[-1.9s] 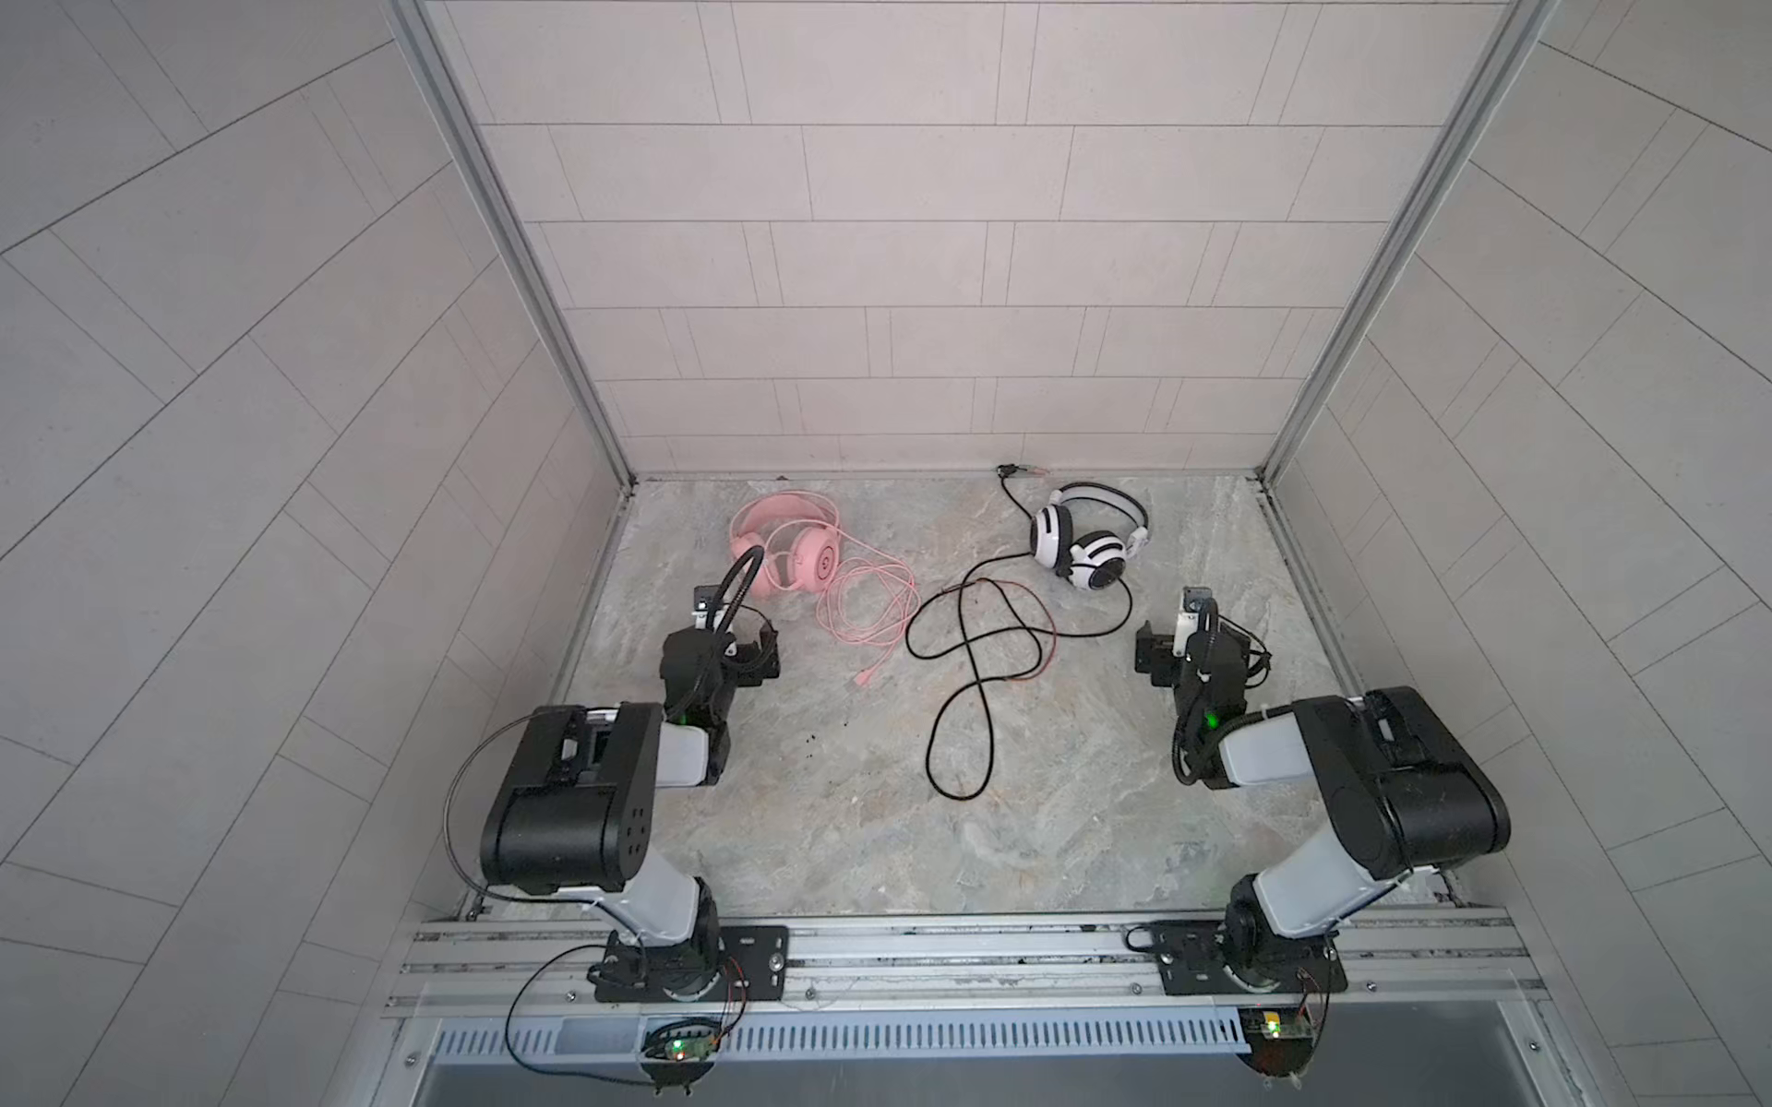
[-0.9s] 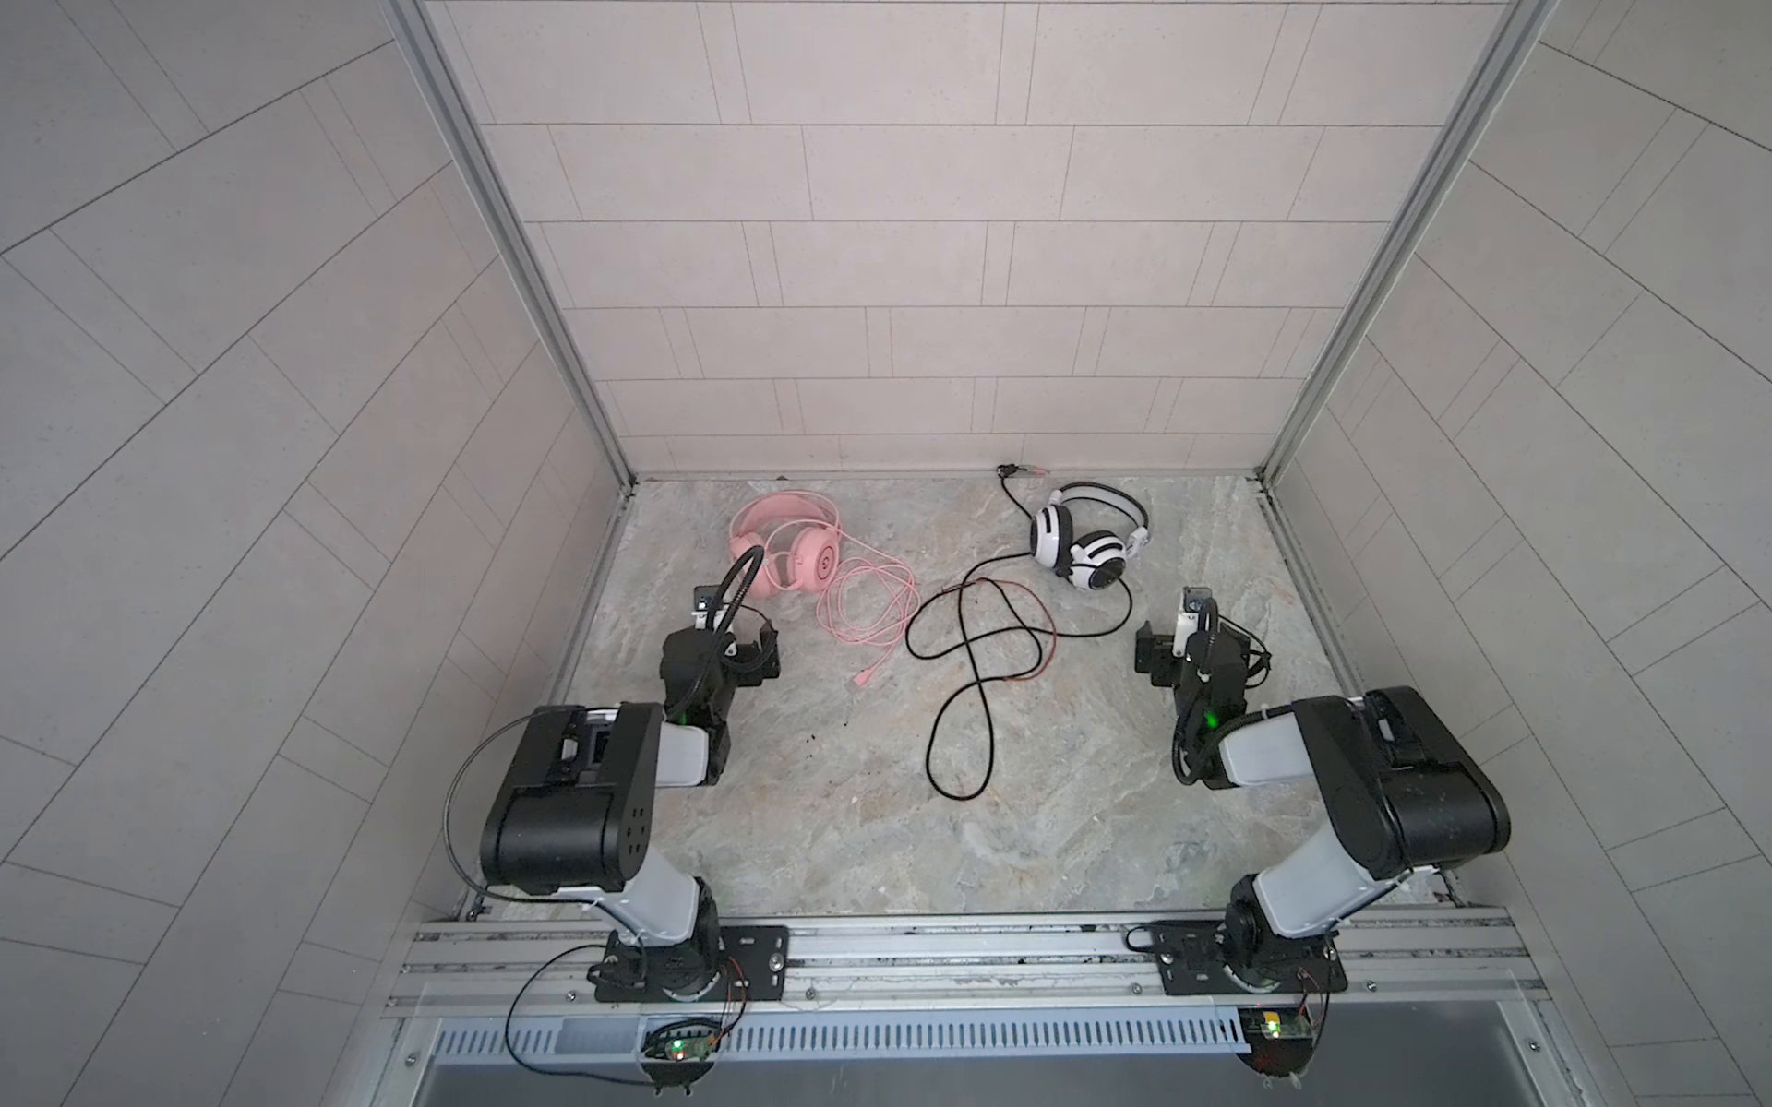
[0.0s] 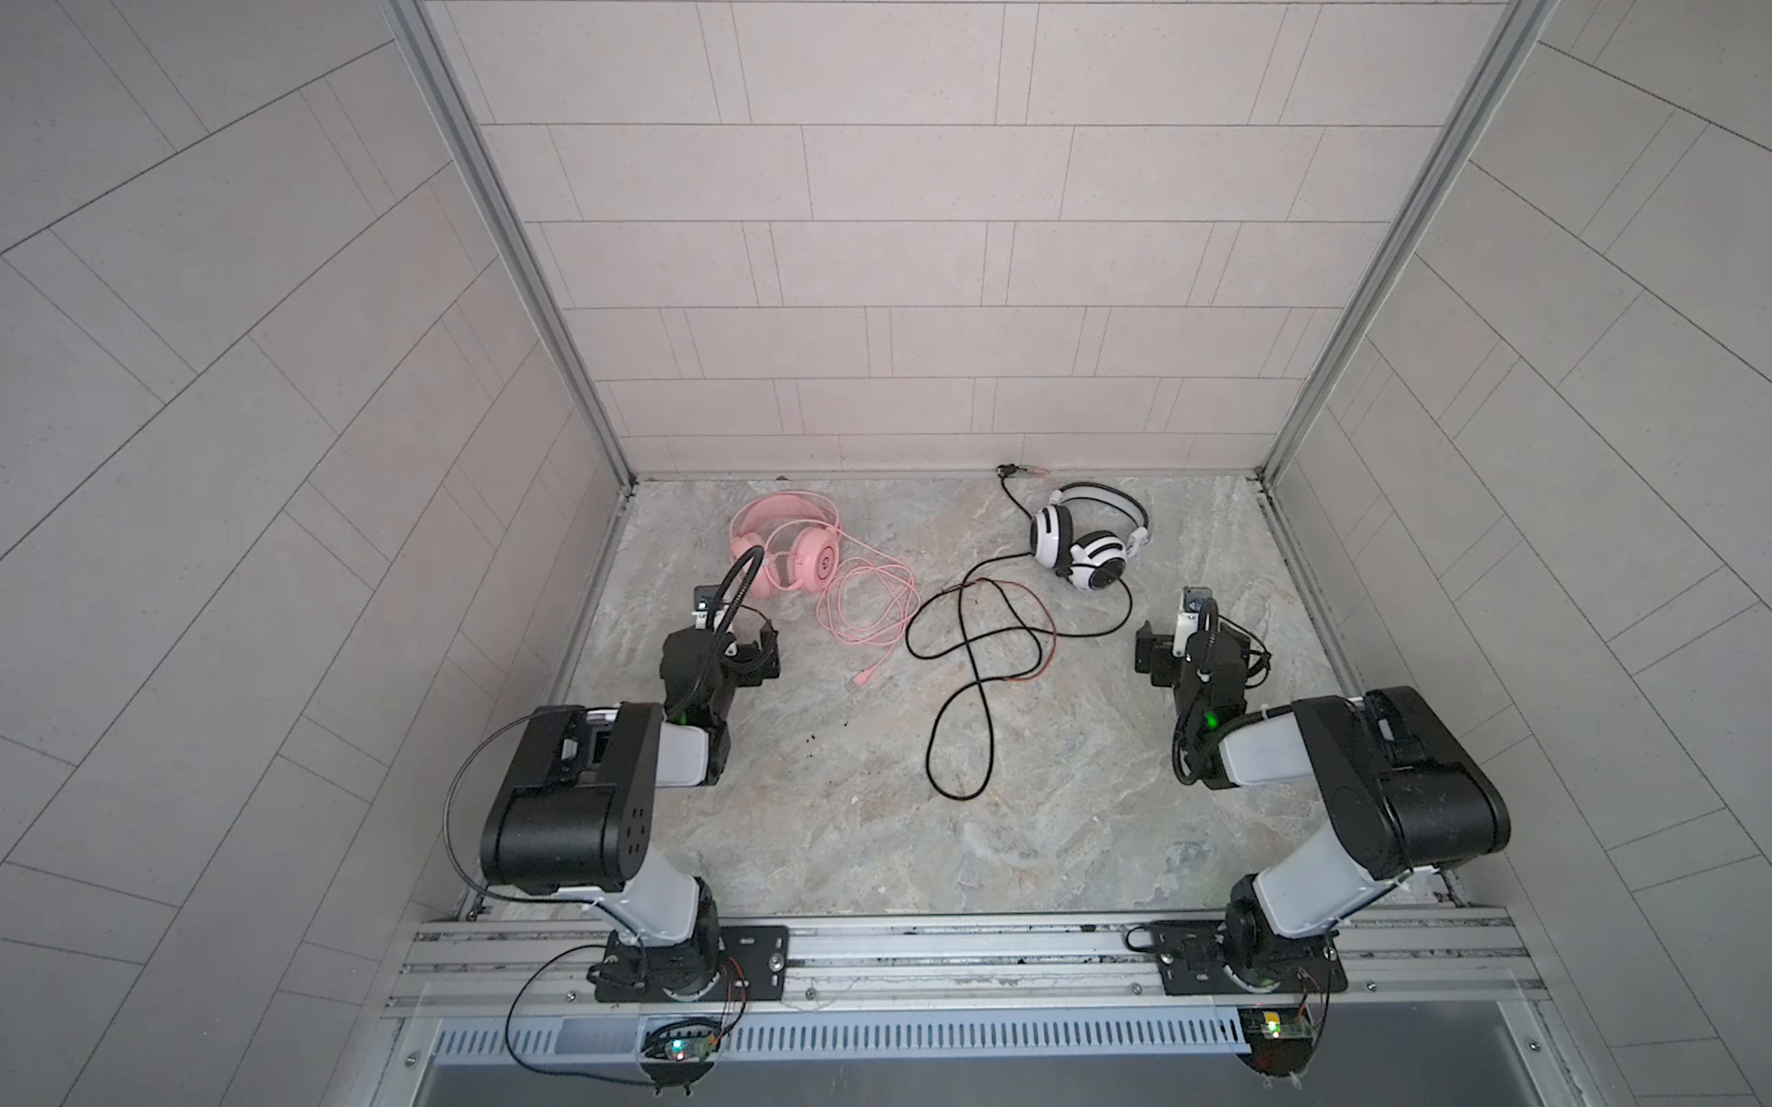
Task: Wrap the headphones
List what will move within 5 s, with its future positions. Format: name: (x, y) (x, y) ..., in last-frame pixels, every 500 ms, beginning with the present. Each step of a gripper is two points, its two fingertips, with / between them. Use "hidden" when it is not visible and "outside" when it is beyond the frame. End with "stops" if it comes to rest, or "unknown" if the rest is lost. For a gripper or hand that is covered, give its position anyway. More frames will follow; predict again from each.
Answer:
pink headphones with cable: (789, 548) (789, 548) (789, 548) (789, 550) (789, 556) (797, 576) (792, 650) (783, 650) stops
left gripper: (770, 634)/(770, 667) (770, 631)/(772, 667) (753, 582)/(765, 625) (753, 492)/(764, 531) (768, 493)/(769, 525) (756, 523)/(756, 553) (728, 601)/(739, 625) (738, 580)/(744, 608) (748, 560)/(749, 590) (754, 571)/(752, 605) (754, 593)/(753, 629)
right gripper: (1143, 631)/(1141, 667) (1188, 573)/(1171, 625) (1119, 590)/(1120, 638) (1031, 650)/(1043, 690) (1009, 663)/(1023, 705) (1008, 664)/(1022, 706) (1000, 670)/(1016, 708) (990, 677)/(1006, 715) (979, 685)/(996, 721) (974, 692)/(992, 726) (904, 668)/(928, 701)

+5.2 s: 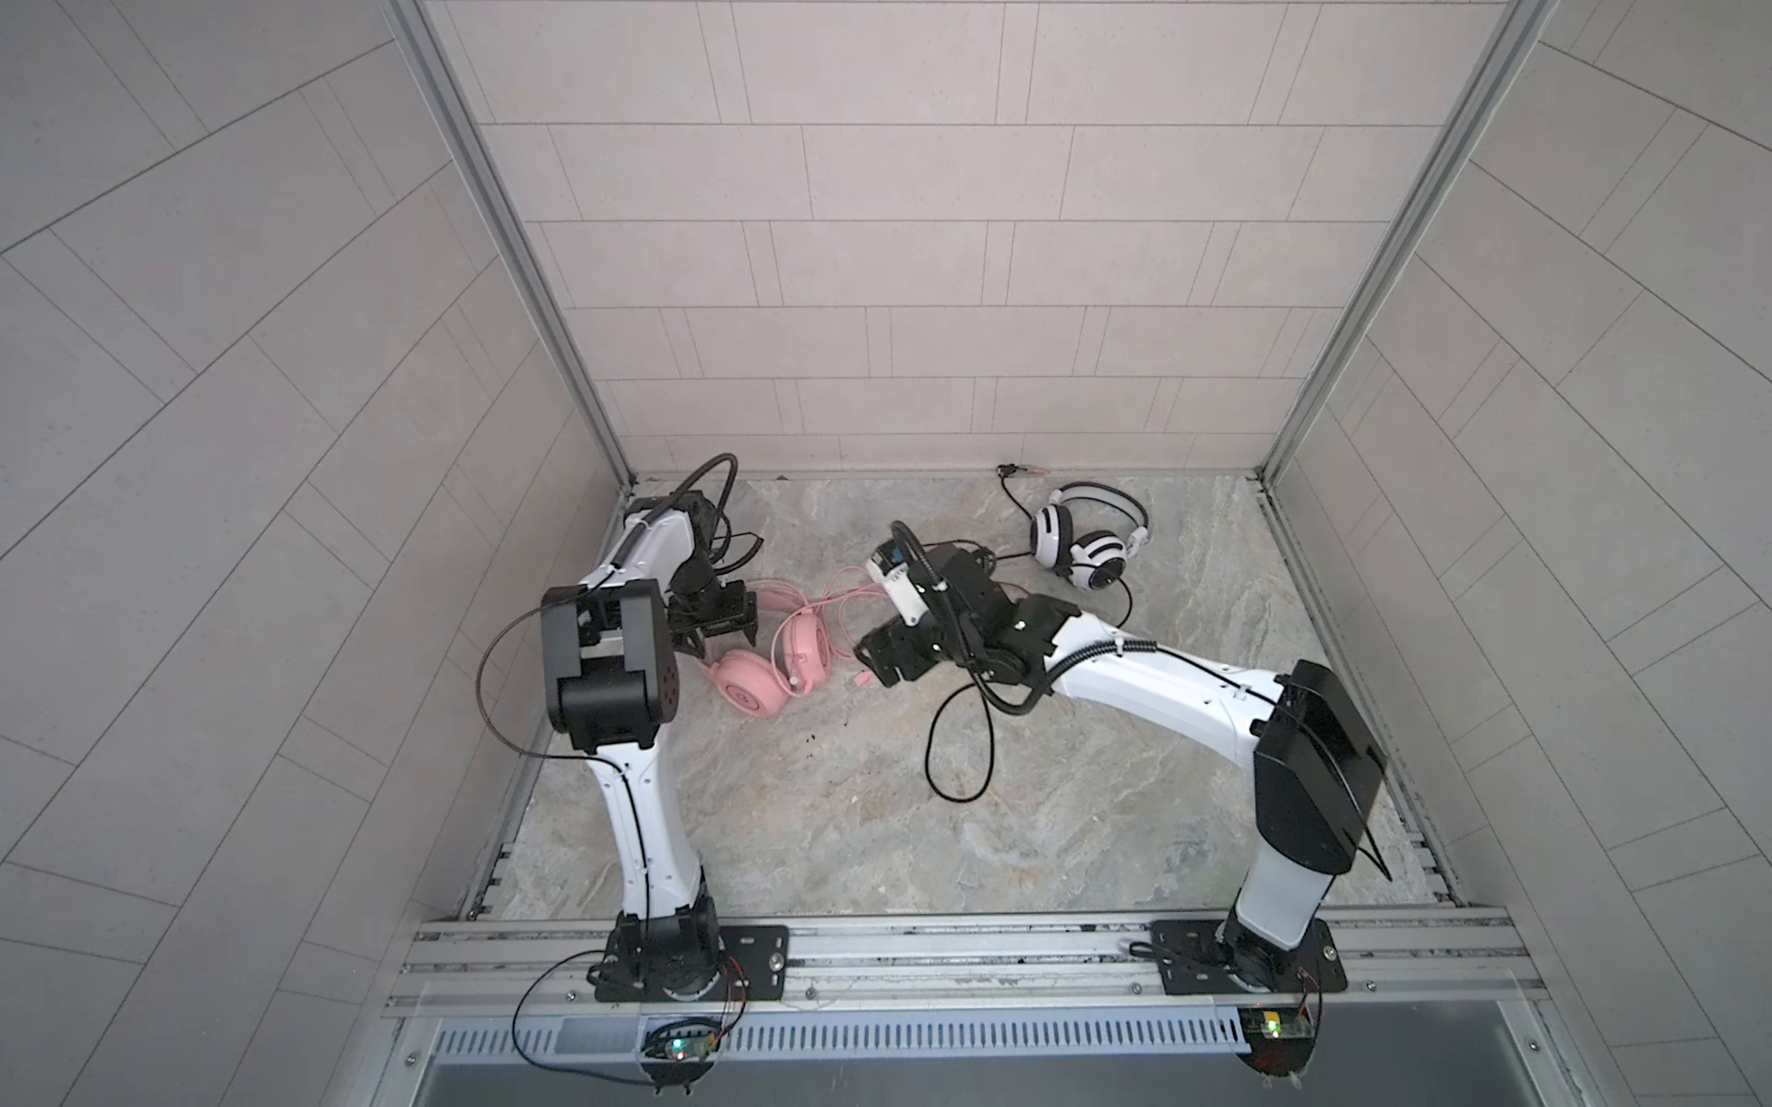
pink headphones with cable: (770, 653) (764, 653) (763, 653) (766, 653) (794, 650) (837, 650) (841, 650) (851, 650) (817, 641) (786, 637) (786, 643)
left gripper: (753, 603)/(753, 639) (736, 565)/(742, 601) (730, 563)/(739, 597) (728, 563)/(739, 598) (747, 575)/(755, 614) (791, 603)/(788, 644) (796, 643)/(795, 684) (788, 635)/(786, 670) (757, 610)/(755, 641) (738, 597)/(735, 625) (740, 602)/(738, 629)
right gripper: (858, 650)/(886, 684) (775, 678)/(806, 717) (772, 666)/(804, 703) (783, 651)/(816, 686) (844, 624)/(874, 654) (877, 596)/(906, 627) (885, 602)/(912, 635) (893, 608)/(918, 641) (897, 605)/(925, 638) (867, 609)/(895, 637) (815, 620)/(845, 639)

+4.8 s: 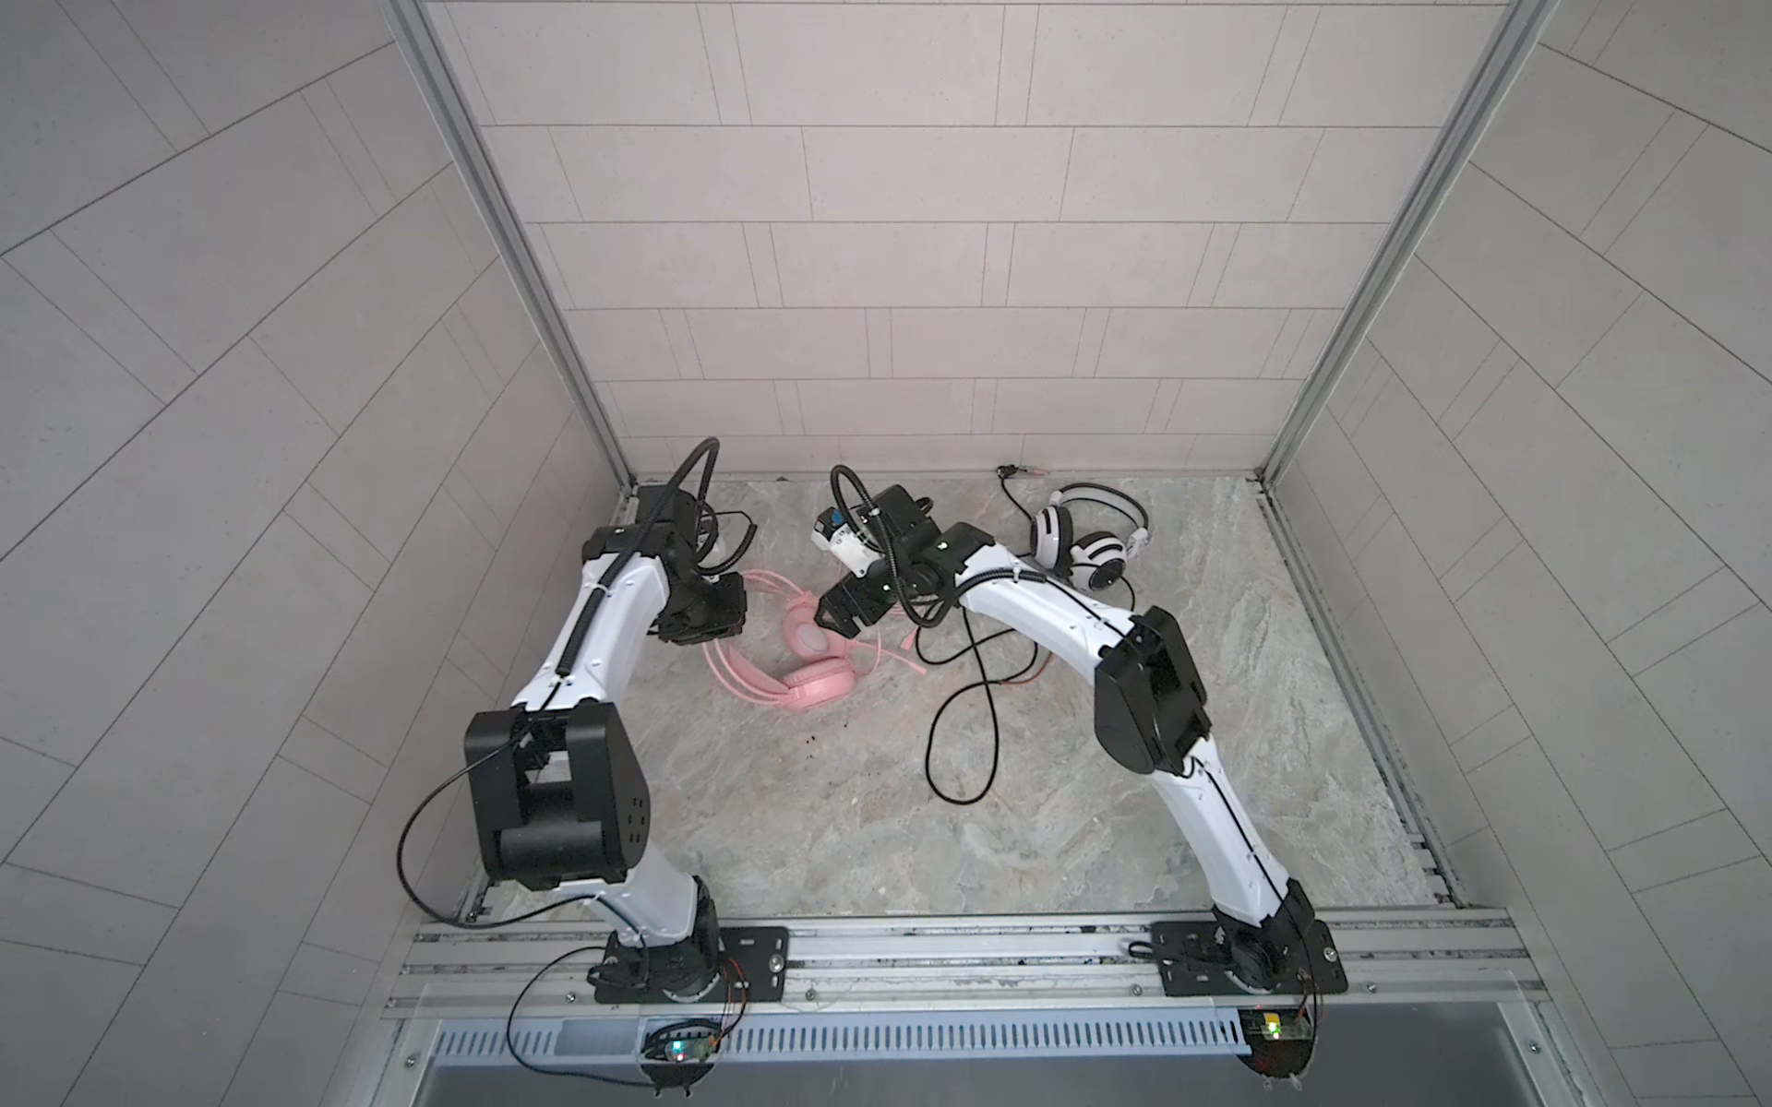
pink headphones with cable: (786, 642) (786, 645) (796, 638) (805, 627) (823, 610) (814, 615) (806, 620) (813, 612) (810, 592) (804, 492) (807, 452)
left gripper: (739, 601)/(736, 628) (742, 603)/(739, 631) (752, 591)/(760, 628) (760, 583)/(765, 623) (763, 569)/(768, 615) (758, 578)/(759, 619) (753, 587)/(750, 623) (746, 594)/(743, 625) (727, 586)/(727, 612) (718, 506)/(720, 520) (728, 476)/(731, 487)
right gripper: (817, 614)/(847, 637) (811, 628)/(842, 642) (835, 610)/(866, 631) (844, 591)/(874, 619) (854, 584)/(881, 614) (843, 584)/(873, 614) (833, 584)/(864, 614) (825, 583)/(856, 614) (920, 515)/(955, 555) (933, 571)/(956, 599) (893, 543)/(919, 568)

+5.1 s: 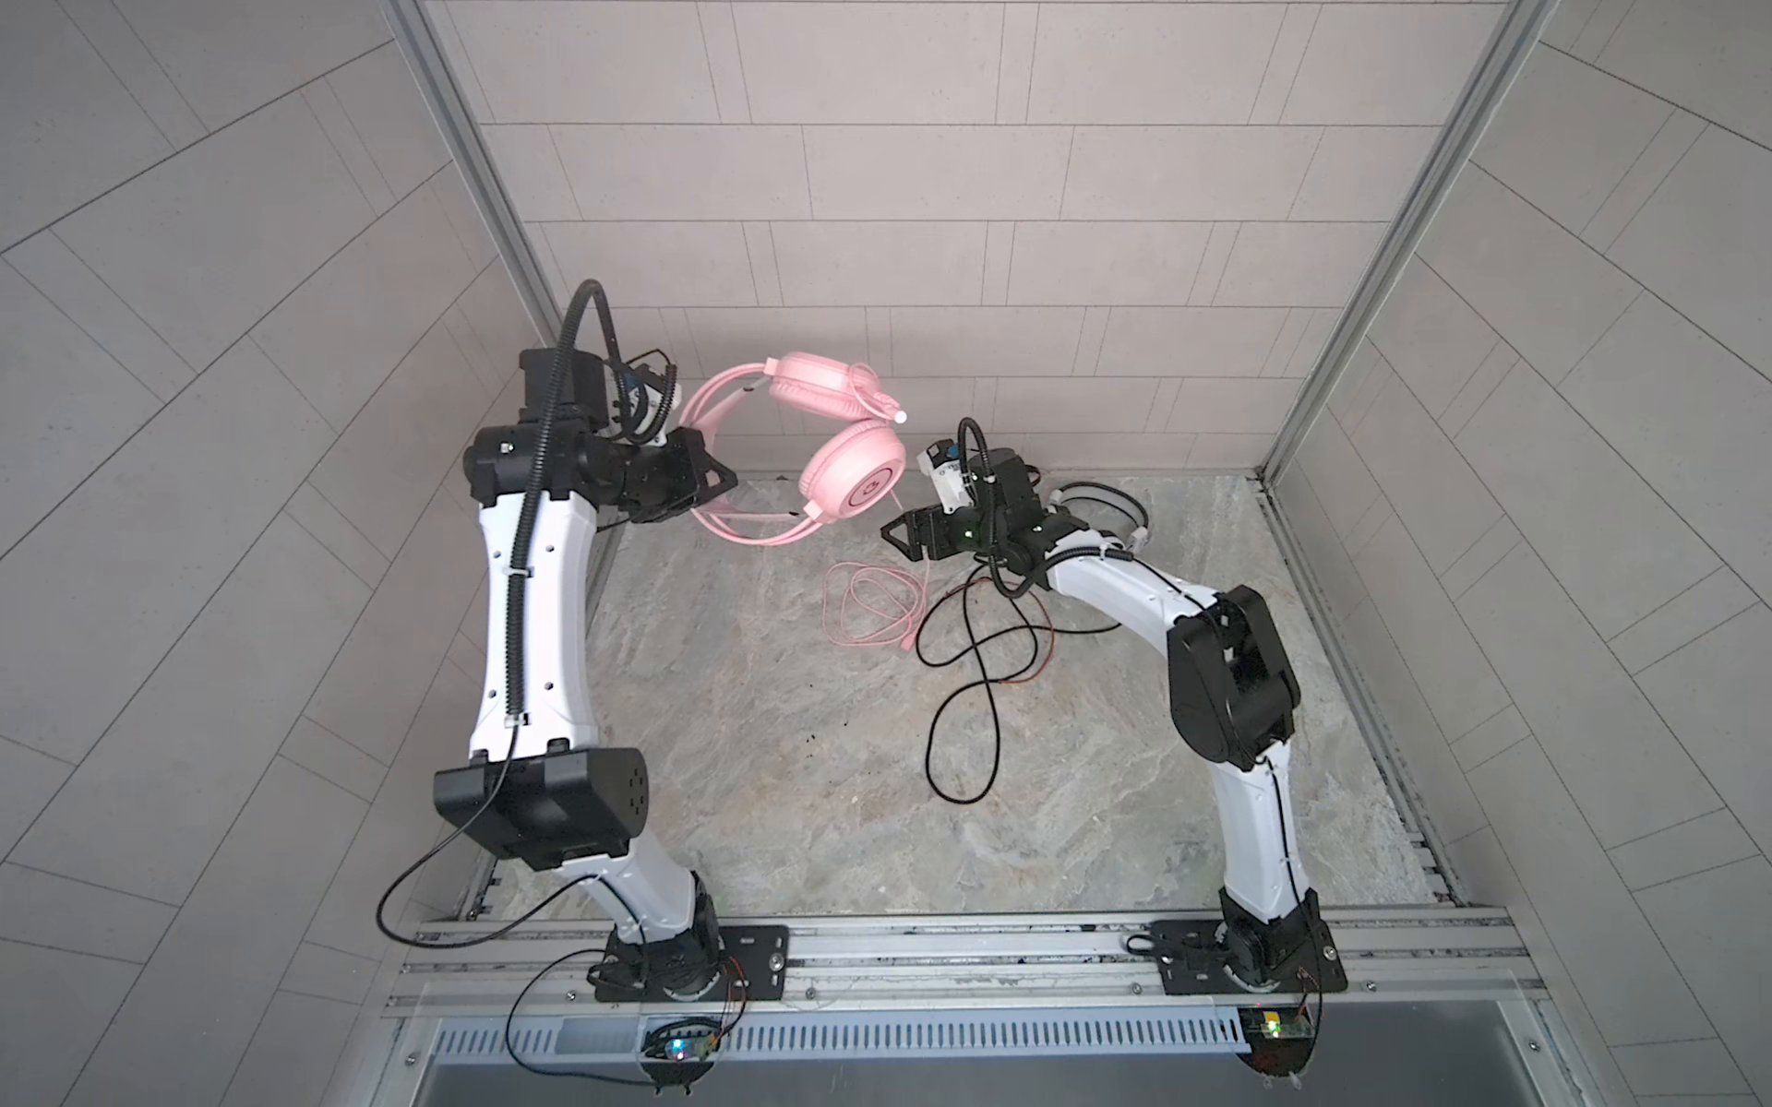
pink headphones with cable: (808, 448) (775, 434) (728, 434) (781, 490) (814, 534) (825, 476) (814, 520) (860, 569) (909, 594) (911, 520) (901, 467)
left gripper: (731, 473)/(734, 484) (720, 476)/(720, 484) (675, 490)/(675, 501) (700, 515)/(700, 534) (728, 537)/(725, 556) (739, 504)/(739, 518) (728, 527)/(728, 545) (777, 549)/(775, 567) (829, 556)/(827, 571) (836, 498)/(836, 509) (839, 457)/(839, 466)
right gripper: (883, 531)/(911, 556) (900, 573)/(922, 595) (889, 578)/(911, 609) (908, 614)/(933, 637) (933, 534)/(958, 556) (886, 634)/(914, 650) (987, 512)/(1011, 542) (988, 425)/(1008, 476) (970, 385)/(987, 446) (977, 498)/(991, 520) (929, 510)/(950, 533)

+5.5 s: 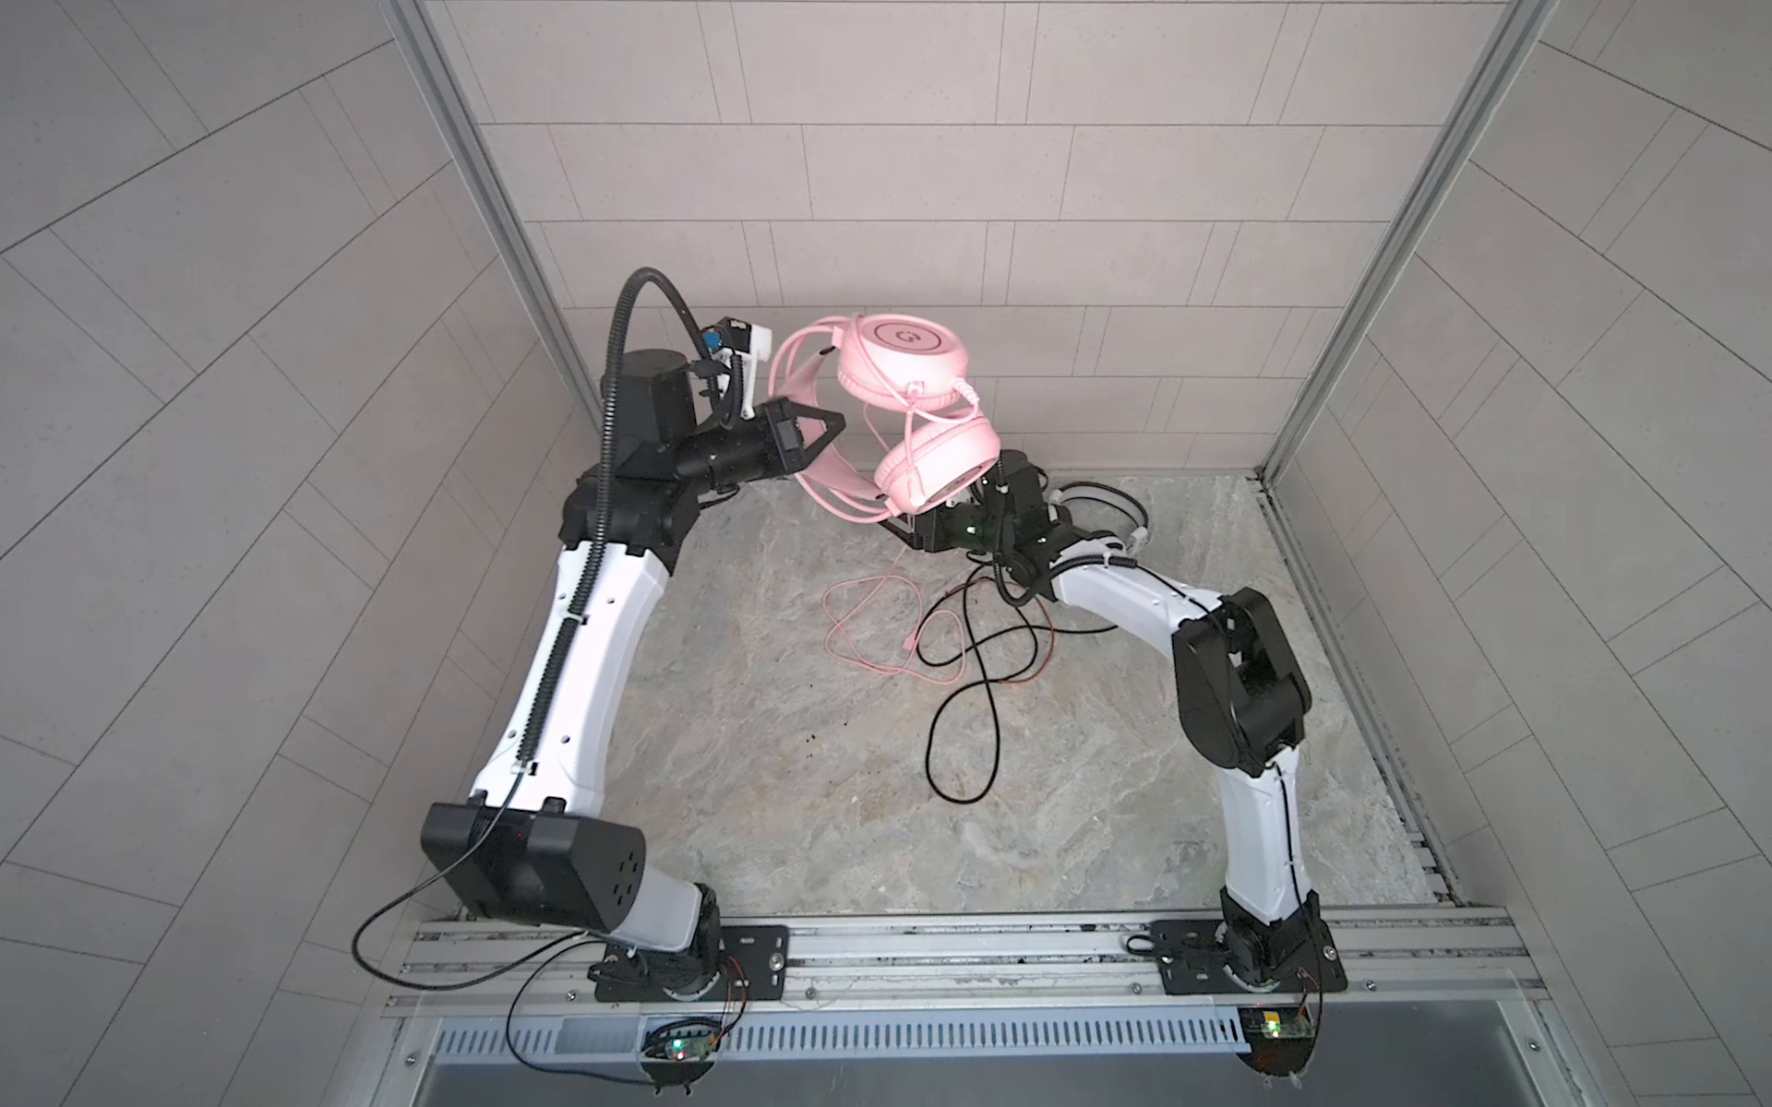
pink headphones with cable: (891, 418) (850, 376) (767, 335) (738, 361) (739, 425) (777, 467) (818, 507) (858, 548) (842, 546) (822, 540) (802, 534)
left gripper: (842, 418)/(842, 426) (810, 410)/(810, 418) (741, 392)/(741, 400) (695, 421)/(695, 435) (674, 475)/(671, 489) (707, 495)/(704, 512) (744, 513)/(740, 532) (781, 530)/(776, 552) (766, 531)/(762, 553) (748, 531)/(744, 553) (729, 531)/(727, 553)
right gripper: (883, 520)/(911, 545) (852, 531)/(877, 556) (855, 588)/(880, 613) (889, 631)/(914, 671) (889, 629)/(922, 675) (913, 585)/(946, 630) (939, 539)/(972, 582) (965, 493)/(998, 535) (969, 533)/(1000, 572) (972, 579)/(1000, 615) (974, 625)/(1000, 659)

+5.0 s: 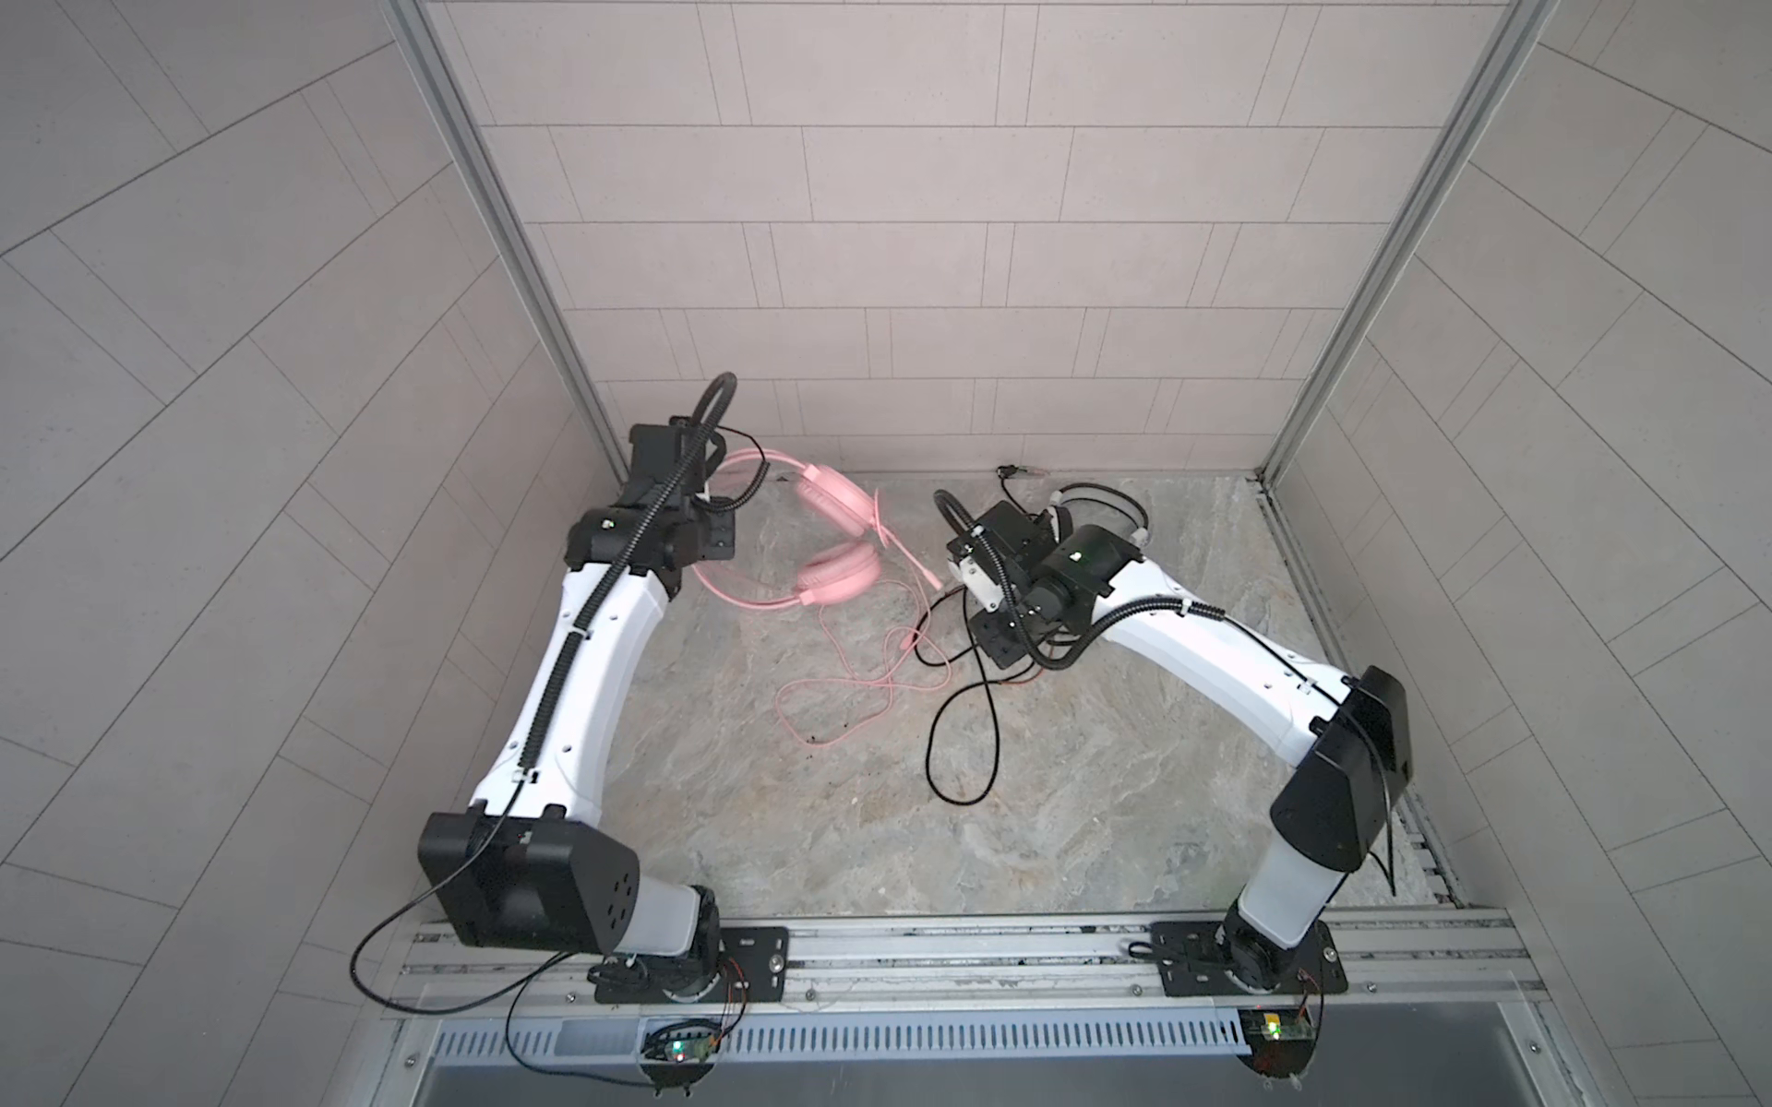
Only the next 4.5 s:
pink headphones with cable: (800, 534) (803, 437) (777, 385) (756, 357) (760, 385) (764, 412) (858, 518) (886, 584) (866, 569) (850, 556)
left gripper: (728, 531)/(725, 553) (704, 468)/(703, 485) (684, 433)/(683, 451) (675, 412)/(673, 432) (687, 433)/(684, 451) (698, 454)/(695, 470) (786, 506)/(781, 526) (806, 545)/(797, 565) (789, 539)/(782, 558) (775, 534)/(770, 553)
right gripper: (975, 628)/(1000, 661) (923, 611)/(948, 637) (857, 606)/(886, 632) (803, 592)/(836, 620) (832, 642)/(869, 673) (861, 692)/(903, 725) (969, 584)/(1008, 623) (1052, 512)/(1085, 556) (1032, 547)/(1068, 595) (1016, 576)/(1055, 625)

